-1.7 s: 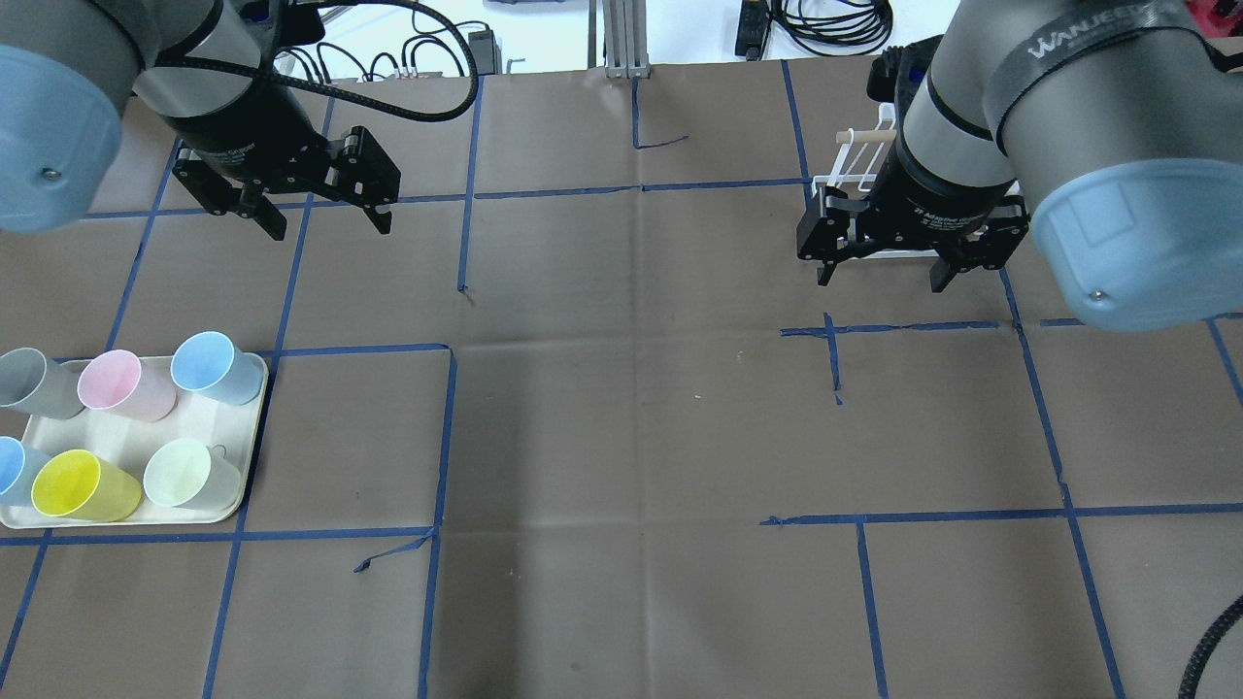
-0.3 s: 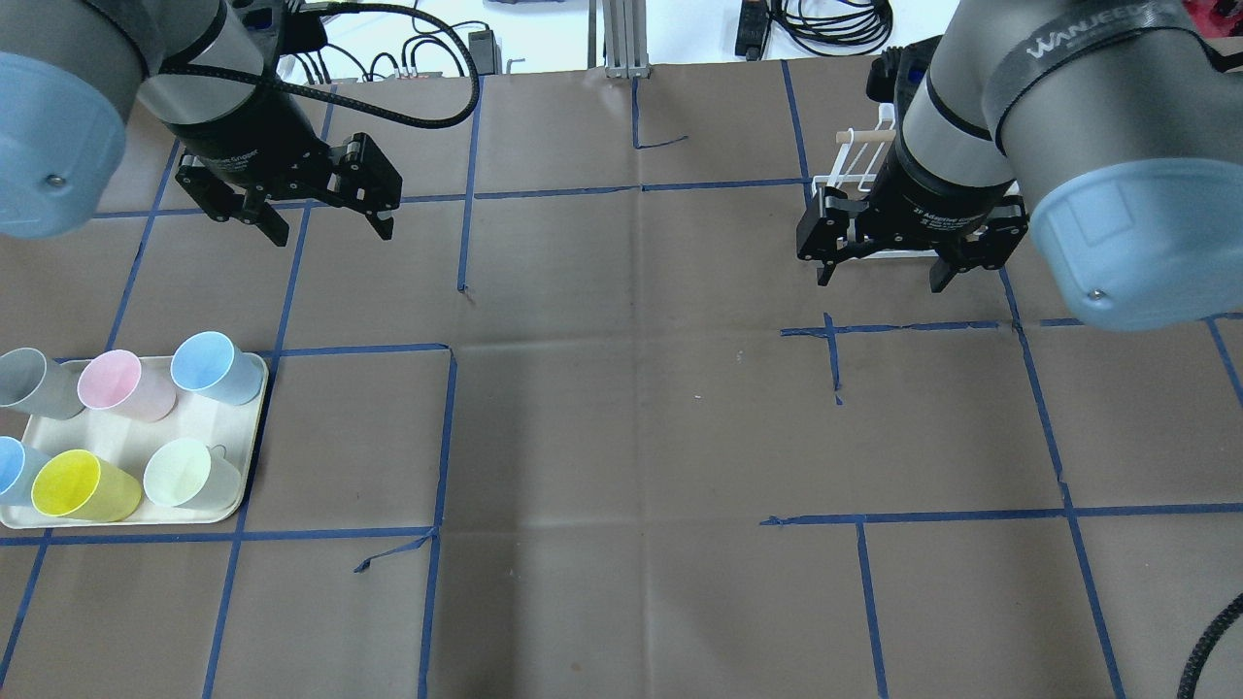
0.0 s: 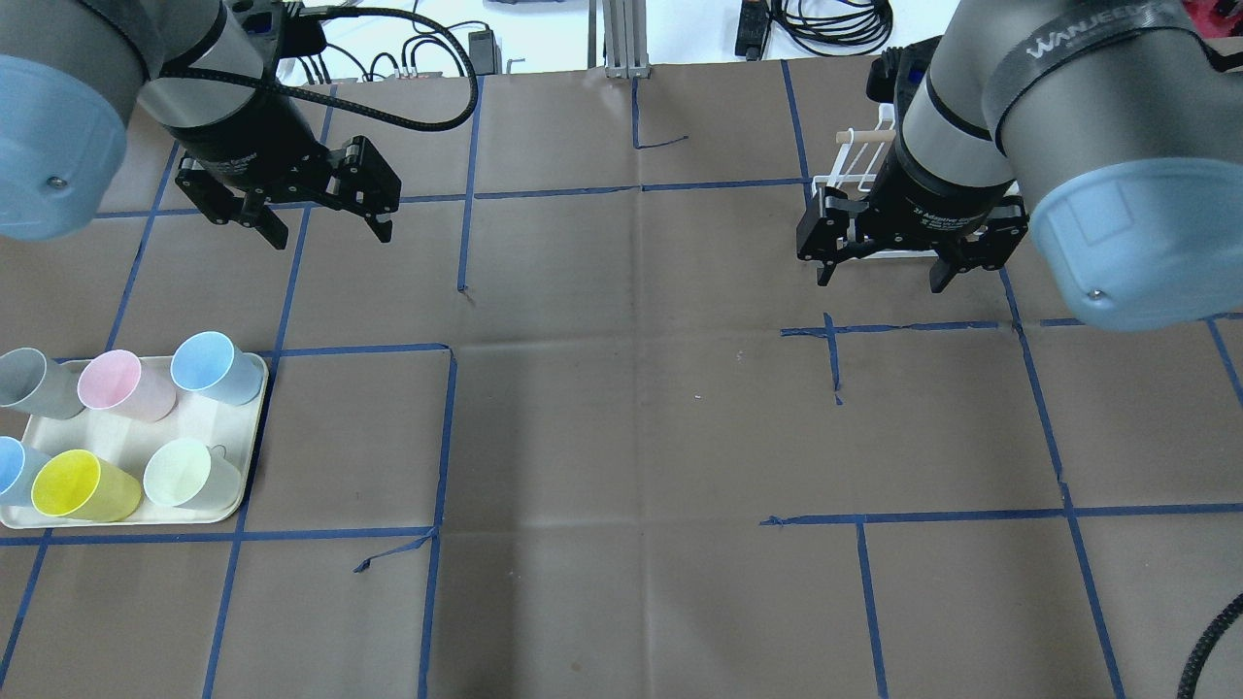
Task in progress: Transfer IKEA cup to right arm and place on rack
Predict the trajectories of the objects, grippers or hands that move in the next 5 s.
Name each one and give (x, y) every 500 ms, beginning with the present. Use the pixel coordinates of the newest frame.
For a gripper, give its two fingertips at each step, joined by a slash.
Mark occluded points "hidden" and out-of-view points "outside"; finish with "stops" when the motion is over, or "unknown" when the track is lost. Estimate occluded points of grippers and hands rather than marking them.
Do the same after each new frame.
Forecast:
light blue cup: (216, 369) (216, 369) (216, 369) (216, 369) (216, 369) (216, 369) (216, 369) (216, 369) (215, 373) (214, 375) (175, 337)
robot's left gripper: (290, 242)/(385, 235) (258, 247)/(350, 241) (153, 265)/(239, 263) (105, 292)/(184, 292) (166, 336)/(238, 335) (192, 359)/(260, 356) (206, 371)/(272, 368) (198, 382)/(266, 380) (201, 380)/(260, 379) (230, 381)/(246, 380) (221, 352)/(223, 352)

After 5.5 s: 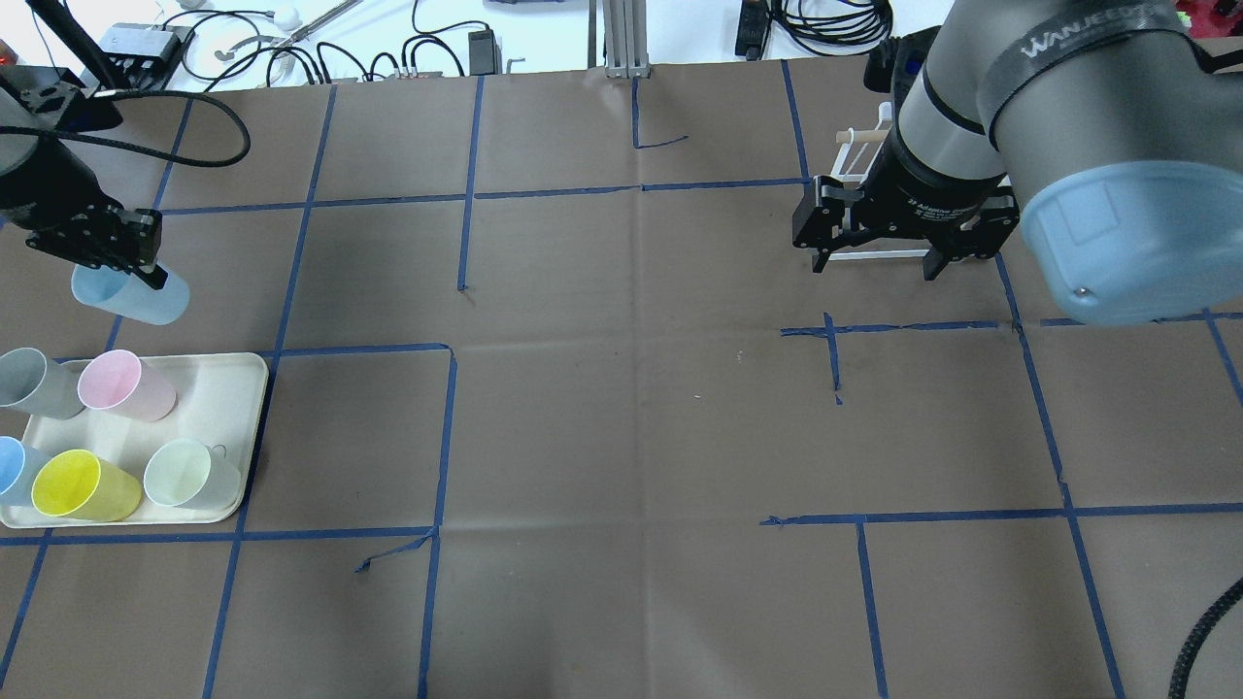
light blue cup: (130, 291) (188, 212) (270, 148) (398, 112) (471, 135) (510, 164) (534, 183) (543, 190) (548, 191) stops
robot's left gripper: (161, 287)/(163, 287) (202, 211)/(204, 210) (284, 147)/(286, 148) (409, 127)/(411, 128) (495, 159)/(497, 161) (521, 191)/(522, 192) (552, 214)/(554, 216) (558, 216)/(559, 217) stops
robot's right gripper: (819, 265)/(920, 272) (803, 210)/(900, 230) (767, 137)/(849, 184) (718, 133)/(784, 196) (653, 174)/(714, 238) (652, 143)/(700, 216) (657, 117)/(688, 198) (661, 139)/(685, 217) (668, 146)/(678, 227) (647, 165)/(658, 240) (605, 188)/(622, 259)

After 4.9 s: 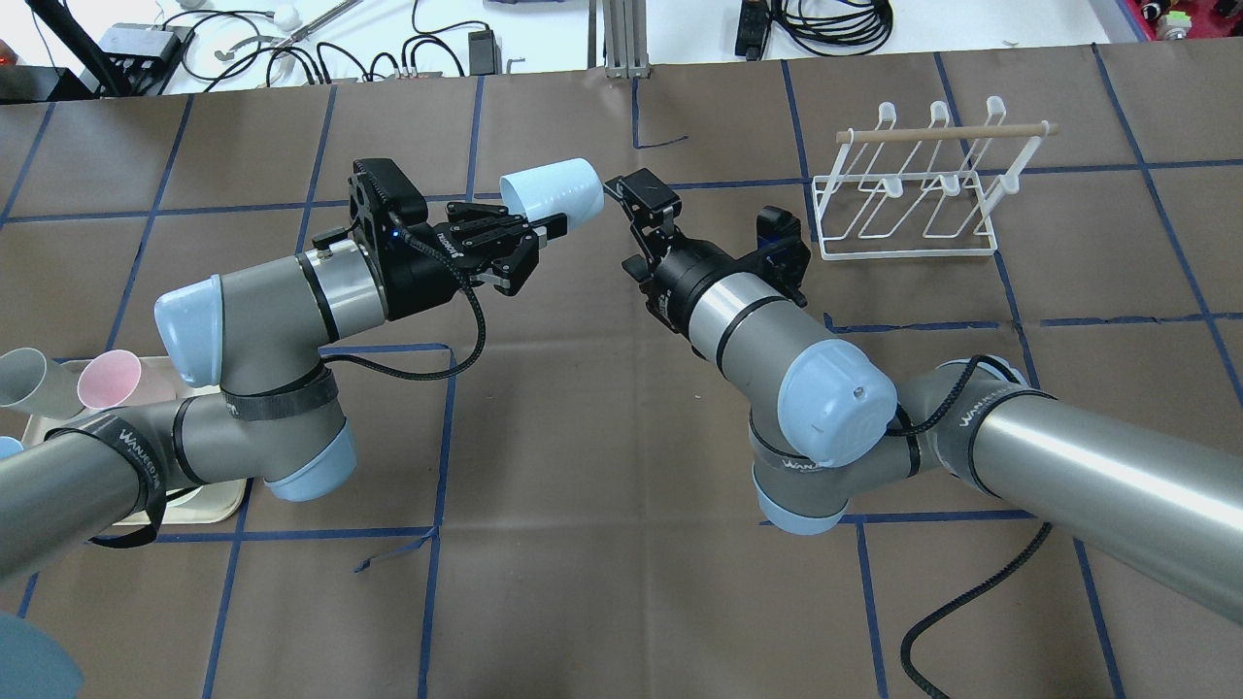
light blue cup: (554, 194) (554, 194) (554, 194) (554, 195) (554, 196) (551, 195) (546, 192) (577, 177) (658, 143) (709, 122) hidden
robot's left gripper: (566, 219)/(567, 221) (566, 220)/(567, 221) (566, 219)/(567, 221) (566, 219)/(567, 220) (566, 219)/(567, 220) (564, 216)/(567, 218) (533, 197)/(571, 228) (474, 196)/(520, 229) (405, 194)/(452, 215) (368, 139)/(418, 134) (353, 141)/(418, 118)
robot's right gripper: (614, 186)/(629, 258) (588, 172)/(602, 245) (567, 165)/(582, 238) (552, 157)/(568, 229) (549, 159)/(565, 227) (544, 162)/(556, 215) (543, 157)/(555, 210) (555, 151)/(568, 203) (627, 122)/(655, 163) (736, 78)/(785, 97) (828, 9)/(888, 16)

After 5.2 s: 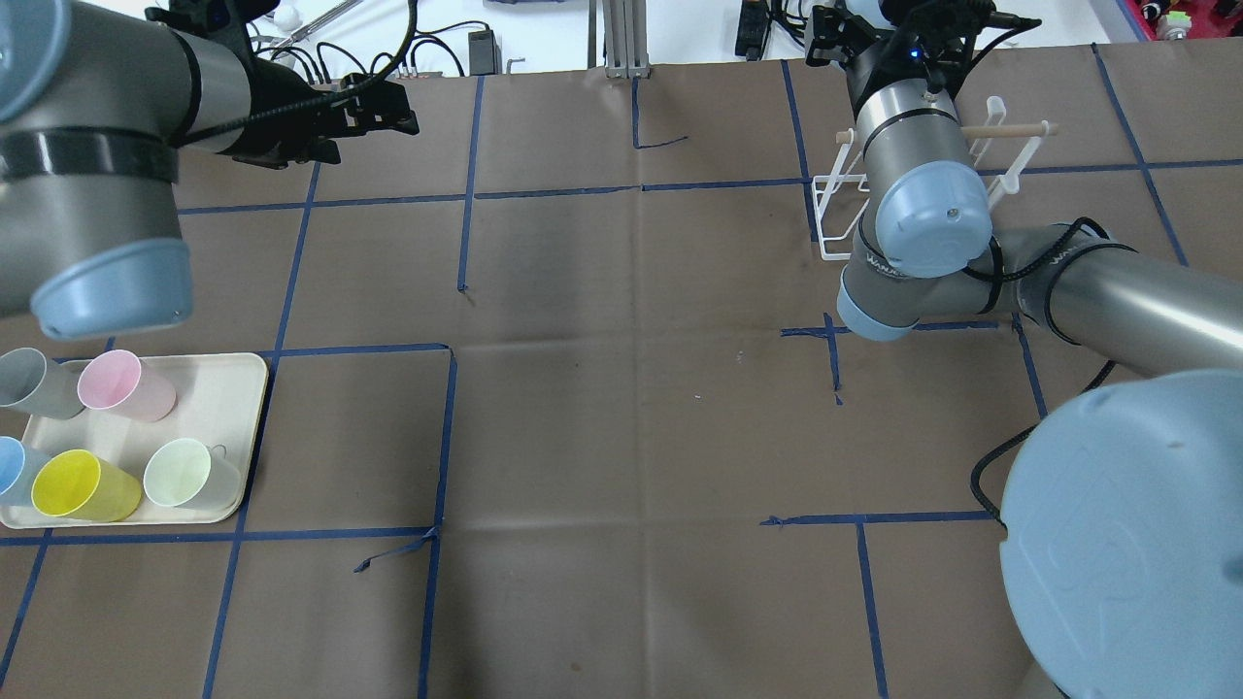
light blue cup: hidden (909, 27) (914, 46) (906, 72) (903, 82) (902, 80) (900, 82) (896, 92) (886, 114) (878, 134) (878, 134)
robot's left gripper: (341, 153)/(413, 125) (294, 203)/(382, 175) (282, 239)/(378, 226) (279, 236)/(377, 225) (274, 237)/(371, 229) (239, 247)/(335, 238) (169, 310)/(261, 301) (136, 388)/(226, 379) (112, 441)/(197, 434) (133, 444)/(211, 438) (171, 461)/(242, 457)
robot's right gripper: outside/(899, 2) (867, 15)/(926, 22) (884, 43)/(939, 50) (875, 65)/(929, 72) (871, 76)/(924, 82) (874, 61)/(928, 67) (872, 64)/(925, 71) (869, 73)/(921, 79) (857, 76)/(929, 84) (858, 68)/(930, 76) (862, 41)/(938, 48)

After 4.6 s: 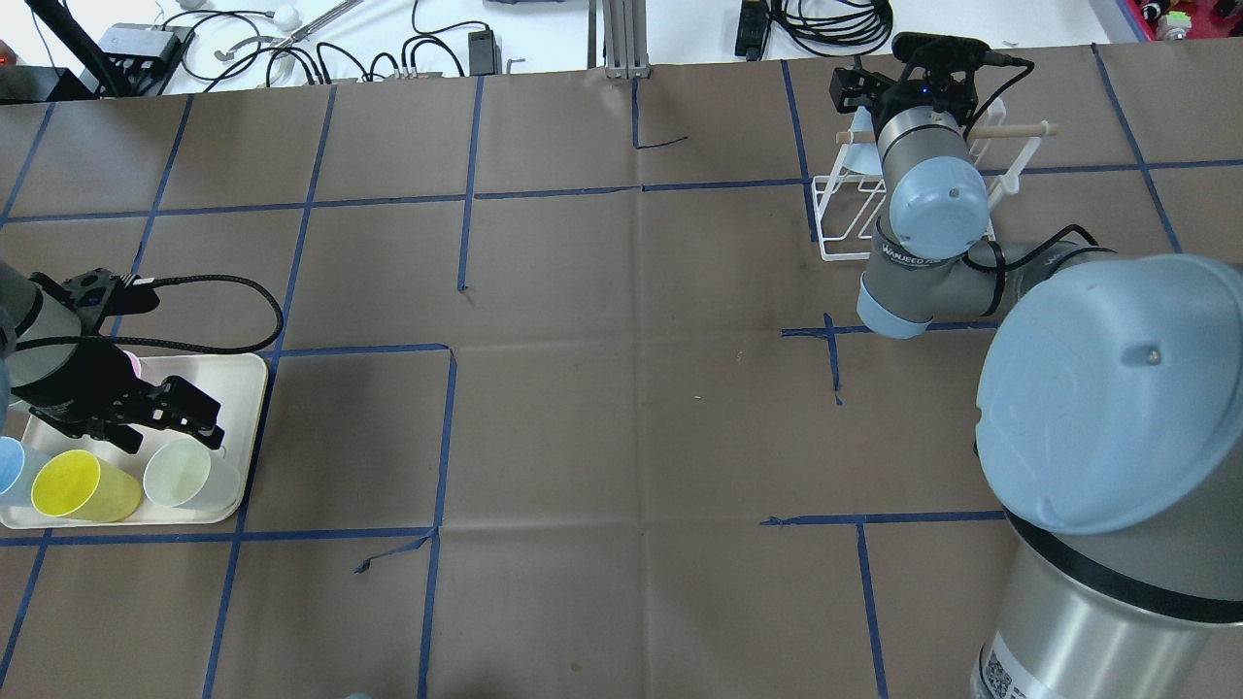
pale greenish-white cup: (192, 476) (192, 476) (192, 476) (191, 477) (161, 429) (127, 371) (93, 313) (172, 234) (256, 155) (342, 111) (429, 128)
robot's left gripper: (141, 446)/(218, 442) (178, 466)/(249, 463) (178, 485)/(249, 483) (182, 487)/(244, 485) (210, 487)/(220, 487) (163, 435)/(165, 435) (113, 306)/(116, 306) (196, 191)/(198, 191) (261, 127)/(263, 128) (357, 129)/(358, 130) (444, 156)/(445, 158)
robot's right gripper: (859, 64)/(932, 72) (860, 32)/(939, 40) (739, 9)/(818, 5) (658, 52)/(732, 41) (636, 63)/(699, 87) (632, 56)/(682, 104) (632, 43)/(672, 107) (641, 27)/(663, 108) (642, 34)/(662, 115) (639, 59)/(660, 137) (615, 78)/(631, 160)

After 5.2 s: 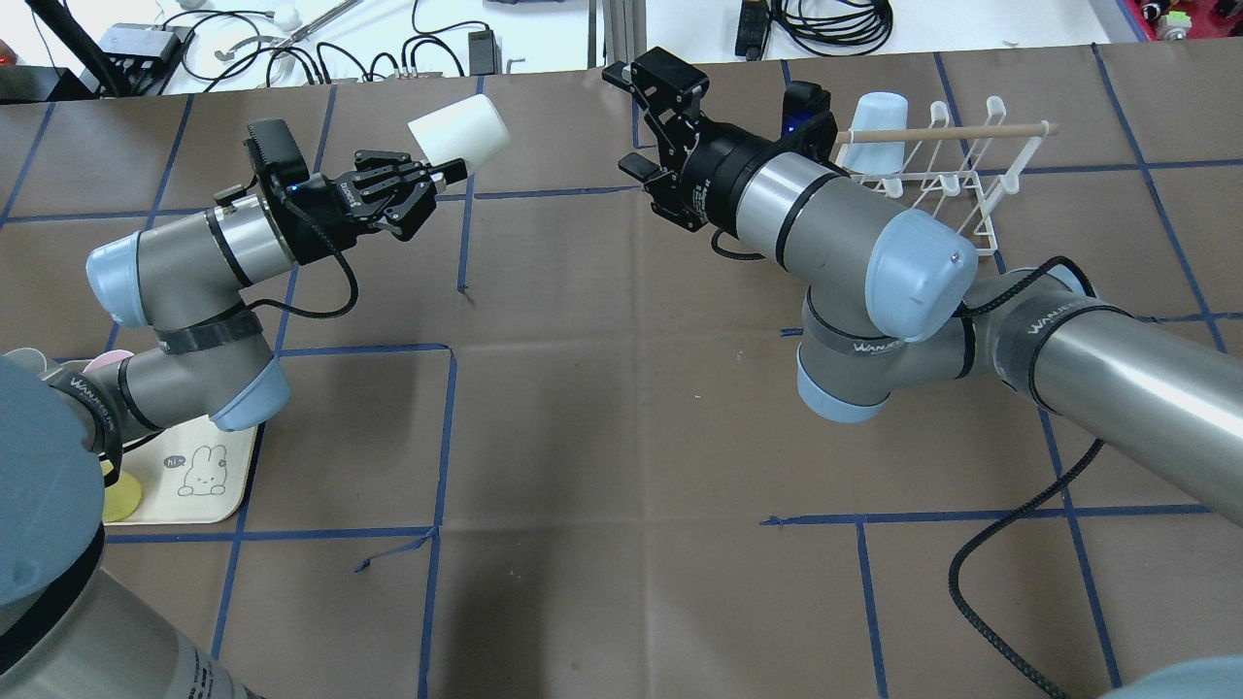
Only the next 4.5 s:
pale greenish-white cup: (460, 134) (468, 133) (480, 138) (486, 144) stops
robot's left gripper: (464, 162)/(465, 164) (483, 157)/(484, 158) (491, 166)/(492, 166) stops
robot's right gripper: (611, 74)/(625, 157) (606, 72)/(619, 154) (588, 105)/(605, 182) (560, 125)/(579, 198) (553, 132)/(573, 203) (533, 140)/(552, 209) (522, 111)/(538, 183) (503, 100)/(520, 170) (494, 88)/(511, 158) (486, 91)/(505, 161)

